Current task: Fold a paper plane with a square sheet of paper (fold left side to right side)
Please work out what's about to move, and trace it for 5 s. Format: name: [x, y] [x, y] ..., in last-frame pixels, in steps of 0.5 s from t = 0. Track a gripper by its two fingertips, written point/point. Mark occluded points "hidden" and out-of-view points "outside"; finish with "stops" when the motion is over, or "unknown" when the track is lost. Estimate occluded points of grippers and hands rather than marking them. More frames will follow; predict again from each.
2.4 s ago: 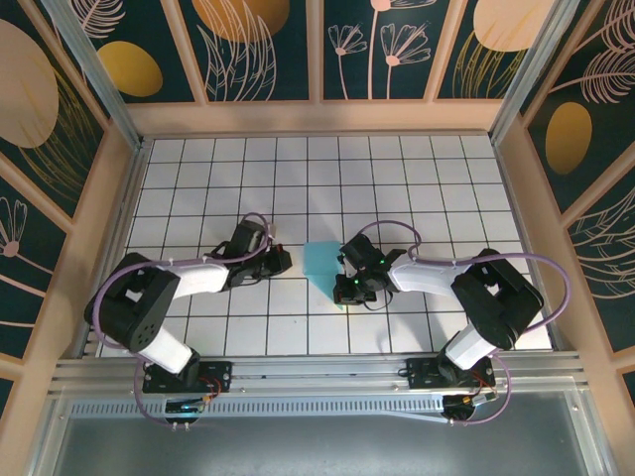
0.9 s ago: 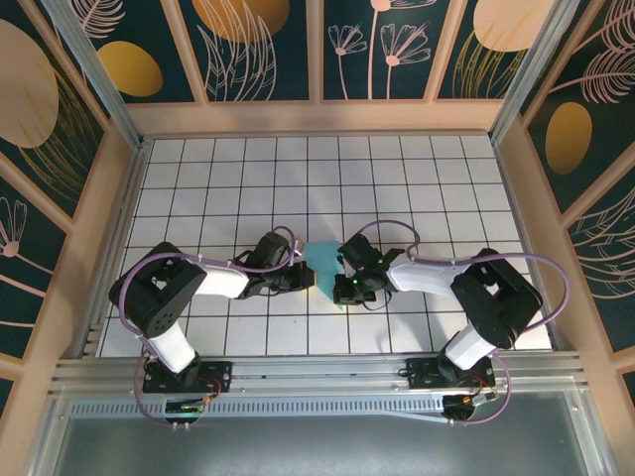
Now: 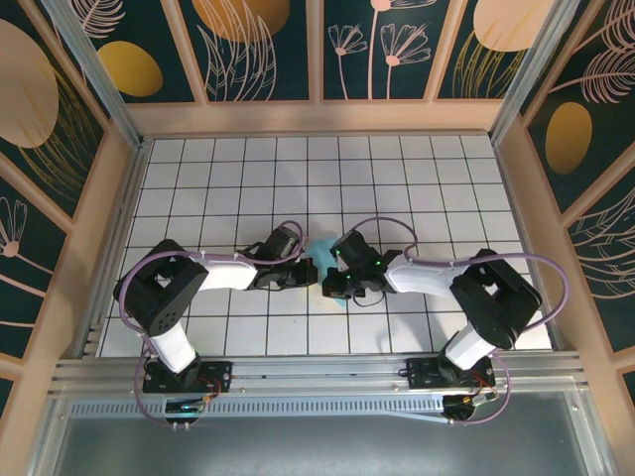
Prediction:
robot's left gripper: [315, 278]/[315, 278] [315, 278]/[315, 278] [315, 278]/[315, 278] [316, 278]/[316, 278] [319, 267]/[324, 266] [289, 245]/[299, 242] [286, 244]/[297, 240] [292, 245]/[303, 239] [302, 252]/[312, 245] [312, 248]/[316, 245] [315, 243]/[315, 243]
robot's right gripper: [325, 293]/[325, 293] [325, 290]/[325, 290] [324, 288]/[324, 288] [334, 296]/[334, 296] [344, 278]/[348, 278] [337, 265]/[348, 264] [339, 266]/[340, 266] [343, 255]/[343, 255] [350, 253]/[350, 253] [351, 254]/[351, 254] [353, 254]/[361, 254]

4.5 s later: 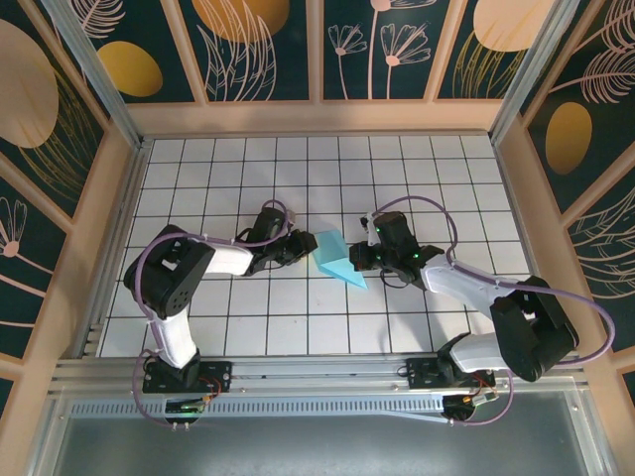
light blue paper: [335, 258] [335, 259] [334, 257] [332, 256] [330, 254] [329, 255] [328, 257] [320, 261] [314, 265] [314, 264] [324, 263]
robot's left gripper: [312, 248]/[316, 245] [315, 243]/[315, 243] [316, 238]/[316, 238] [317, 238]/[317, 238] [316, 238]/[316, 238] [314, 240]/[317, 238] [287, 220]/[295, 214] [273, 241]/[282, 235] [277, 253]/[285, 247] [292, 264]/[299, 259] [291, 259]/[298, 254]
robot's right gripper: [351, 254]/[351, 254] [353, 254]/[361, 254] [340, 269]/[356, 264] [337, 281]/[355, 273] [343, 276]/[354, 271] [348, 272]/[349, 272] [345, 275]/[345, 275] [334, 281]/[334, 281] [327, 283]/[327, 283] [323, 286]/[323, 286] [336, 282]/[336, 282]

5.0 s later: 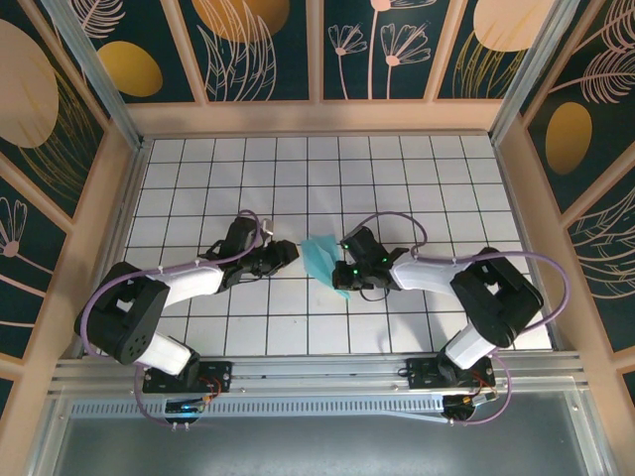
robot's left gripper: [291, 259]/[298, 254] [298, 259]/[306, 254] [302, 260]/[310, 255] [301, 263]/[310, 258] [302, 265]/[310, 260] [305, 267]/[313, 262] stops
robot's right gripper: [336, 282]/[336, 282] [329, 281]/[329, 281] [321, 282]/[321, 282] [321, 284]/[321, 284] [321, 283]/[321, 284] [320, 284]/[320, 284] [320, 284]/[320, 284] [320, 284]/[320, 284] [319, 279]/[325, 281] [328, 264]/[336, 267] [321, 268]/[326, 269]

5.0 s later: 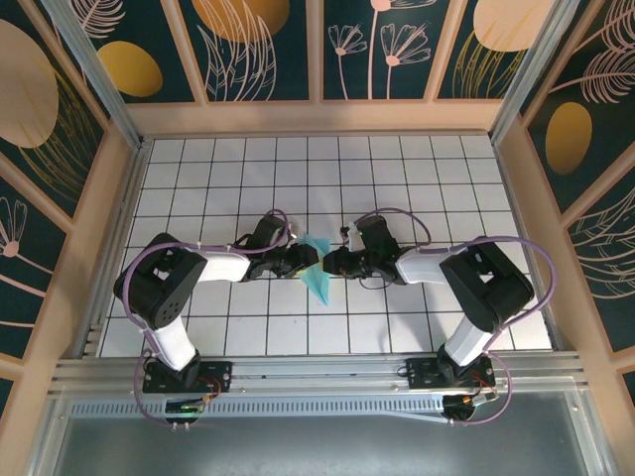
robot's left gripper: [309, 265]/[317, 260] [309, 265]/[317, 260] [309, 265]/[317, 260] [309, 265]/[317, 260] [309, 265]/[317, 260] [308, 263]/[318, 257] [309, 251]/[311, 249] [316, 255]/[316, 255] [314, 257]/[314, 257] stops

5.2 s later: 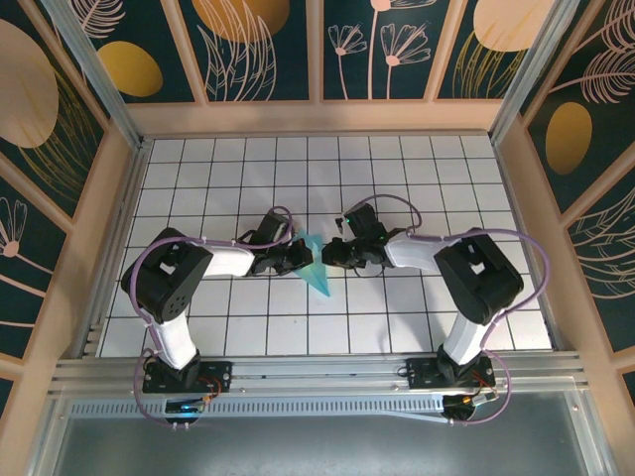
robot's right gripper: [323, 260]/[328, 261] [326, 275]/[327, 275] [318, 285]/[318, 285] [320, 287]/[320, 287] [319, 292]/[319, 292] [320, 293]/[321, 293] [321, 293]/[321, 293] [321, 297]/[321, 297] [328, 300]/[328, 300] [323, 281]/[323, 281] [324, 281]/[324, 281]

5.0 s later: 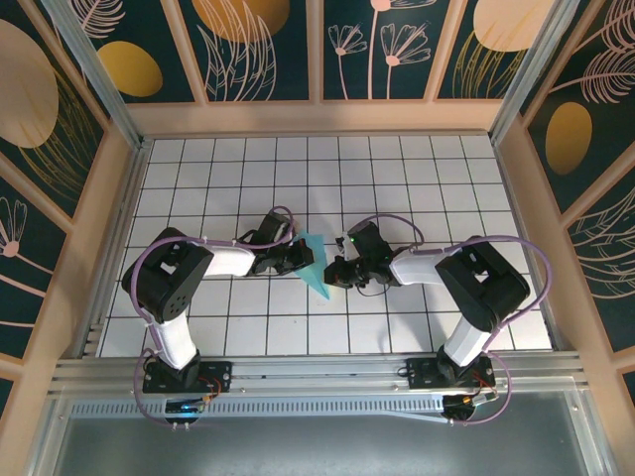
light blue paper: [312, 262] [312, 262] [310, 261] [310, 260] [309, 259] [309, 258] [308, 257] [306, 255] [304, 252] stops
robot's left gripper: [311, 260]/[311, 260] [311, 260]/[311, 260] [310, 256]/[312, 255] [312, 262]/[312, 262] [316, 268]/[316, 268] [314, 266]/[314, 266] [314, 265]/[314, 265] [313, 263]/[313, 262] [309, 257]/[309, 257] [300, 244]/[301, 244] [298, 242]/[300, 242]

